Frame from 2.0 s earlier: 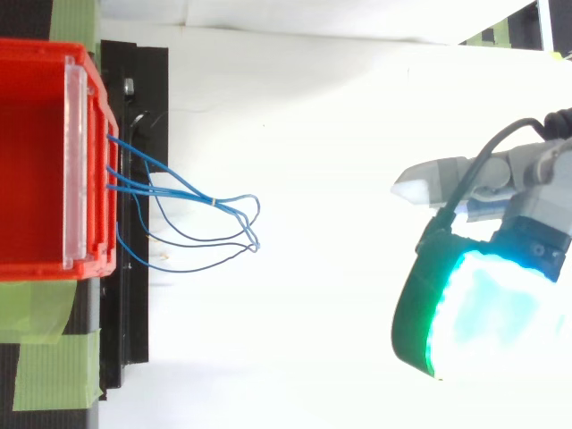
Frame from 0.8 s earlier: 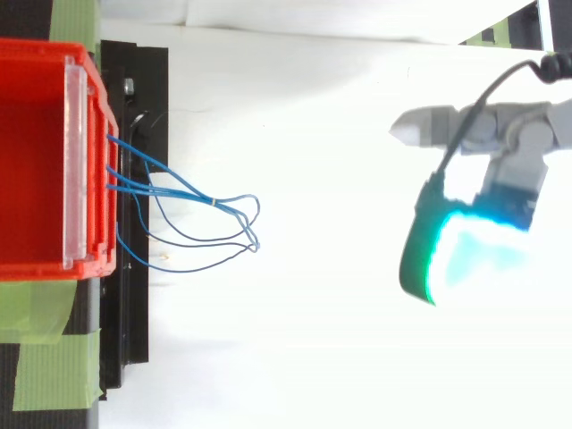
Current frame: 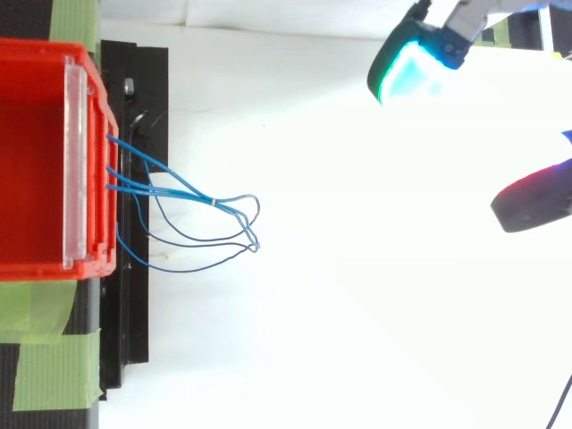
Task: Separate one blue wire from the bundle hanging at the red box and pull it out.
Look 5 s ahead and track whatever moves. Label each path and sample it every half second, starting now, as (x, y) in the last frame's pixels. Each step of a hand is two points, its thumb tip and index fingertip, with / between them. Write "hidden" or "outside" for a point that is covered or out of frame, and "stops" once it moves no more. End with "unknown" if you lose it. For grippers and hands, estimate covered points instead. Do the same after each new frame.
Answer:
robot hand with glowing fingertips: (493, 193)/(400, 112) (423, 174)/(363, 98) (344, 181)/(289, 108) (265, 187)/(215, 118) (237, 240)/(193, 170) (217, 276)/(175, 226) (223, 282)/(171, 248) (231, 268)/(178, 244) (240, 248)/(187, 230) (242, 234)/(193, 219) (229, 232)/(191, 214)

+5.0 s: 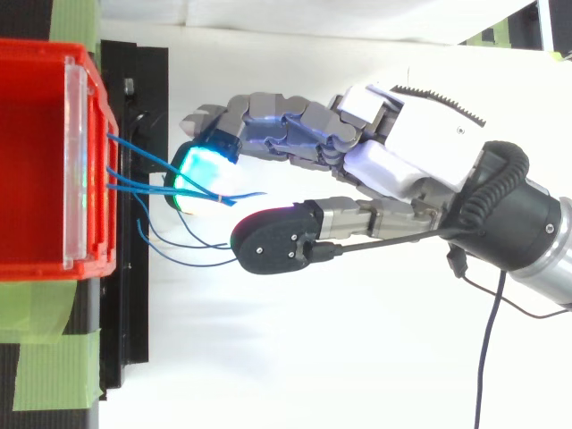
blue wire: (198, 197) (207, 198) (205, 209) (207, 210) (207, 212) (206, 213) (205, 214) (204, 217) (202, 230) (212, 242) (225, 240)
blue wire: (198, 201) (208, 203) (206, 215) (208, 217) (208, 218) (208, 220) (207, 221) (206, 225) (205, 240) (213, 250) (224, 248)
blue wire: (192, 222) (201, 223) (201, 233) (202, 234) (203, 235) (202, 237) (201, 237) (200, 240) (197, 257) (206, 266) (220, 260)
robot hand with glowing fingertips: (228, 231)/(191, 214) (220, 236)/(197, 224) (209, 232)/(189, 232) (207, 236)/(187, 235) (208, 236)/(187, 236) (206, 230)/(187, 239) (206, 234)/(189, 243) (208, 242)/(193, 253) (216, 271)/(205, 284) (222, 284)/(212, 299) (223, 285)/(215, 301)

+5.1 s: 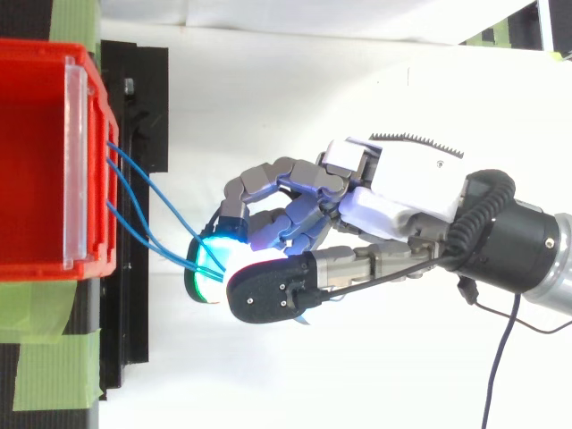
blue wire: (227, 240) (233, 234) (245, 227) (250, 220) stops
blue wire: (226, 247) (233, 241) (245, 235) stops
blue wire: (223, 258) (229, 253) (242, 246) (247, 240) stops
robot hand with glowing fingertips: (223, 285)/(215, 301) (236, 279)/(226, 295) (261, 264)/(247, 280) (273, 261)/(258, 268) (277, 271)/(258, 265) (278, 272)/(258, 265) (276, 269)/(258, 264) (273, 267)/(259, 264) (275, 269)/(259, 265) (274, 262)/(260, 265) (271, 247)/(260, 265)

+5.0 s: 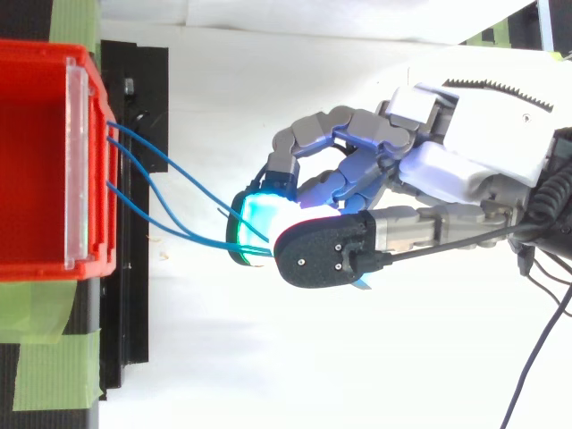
blue wire: (249, 223) (248, 222) (247, 221) (250, 219) (251, 223) (251, 219) (248, 203) (244, 188) stops
blue wire: (248, 232) (248, 232) (247, 231) (248, 227) (248, 230) (248, 226) (245, 212) (240, 203) stops
blue wire: (246, 243) (245, 242) (244, 242) (244, 240) (244, 244) (244, 239) (241, 224) (237, 213) stops
robot hand with glowing fingertips: (271, 247)/(260, 265) (270, 250)/(258, 264) (270, 254)/(256, 264) (273, 270)/(255, 263) (278, 282)/(255, 262) (279, 280)/(256, 258) (277, 271)/(258, 245) (274, 258)/(260, 229) (271, 247)/(261, 227) (269, 243)/(262, 226) (274, 259)/(261, 228)

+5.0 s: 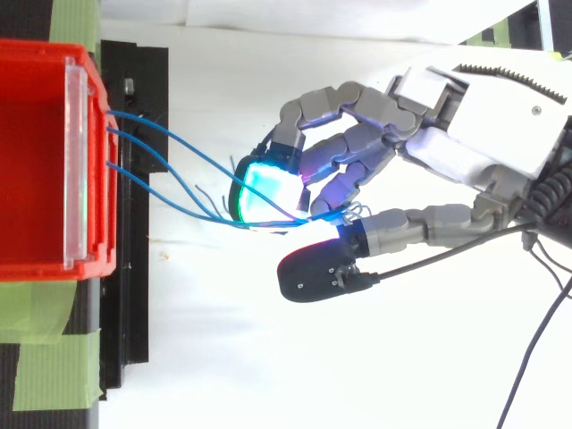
blue wire: (239, 204) (239, 204) (241, 206) (240, 203) (239, 206) (241, 204) (243, 202) (242, 204) (243, 208) (243, 211) (228, 215)
blue wire: (237, 214) (237, 214) (238, 216) (238, 213) (237, 215) (238, 213) (240, 211) (240, 214) (240, 216) (240, 218) (220, 224)
robot hand with glowing fingertips: (274, 259)/(261, 228) (271, 239)/(262, 228) (268, 233)/(262, 228) (269, 244)/(260, 229) (271, 250)/(259, 230) (272, 252)/(263, 232) (272, 254)/(267, 235) (275, 259)/(268, 234) (275, 229)/(272, 234) (272, 220)/(275, 233) (272, 230)/(273, 237)

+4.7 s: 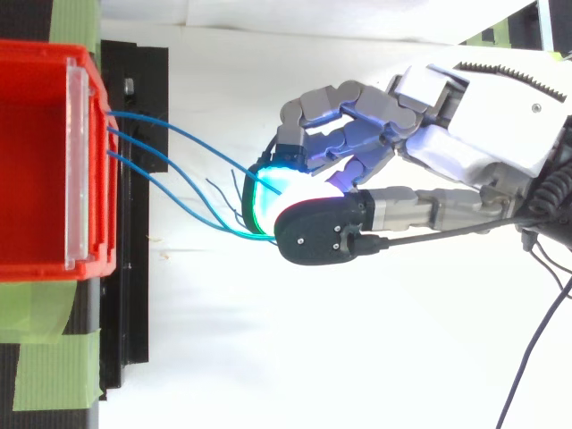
blue wire: (248, 183) (238, 189) (236, 182) (233, 181) (229, 183) (231, 179) (230, 181) (230, 180) (228, 184) (231, 179) (231, 179)
blue wire: (243, 207) (218, 220) (189, 218) (177, 218) stops
blue wire: (240, 214) (206, 231) (183, 241) (174, 245) stops
robot hand with glowing fingertips: (272, 224)/(273, 234) (273, 234)/(273, 240) (272, 239)/(270, 235) (271, 243)/(270, 232) stops

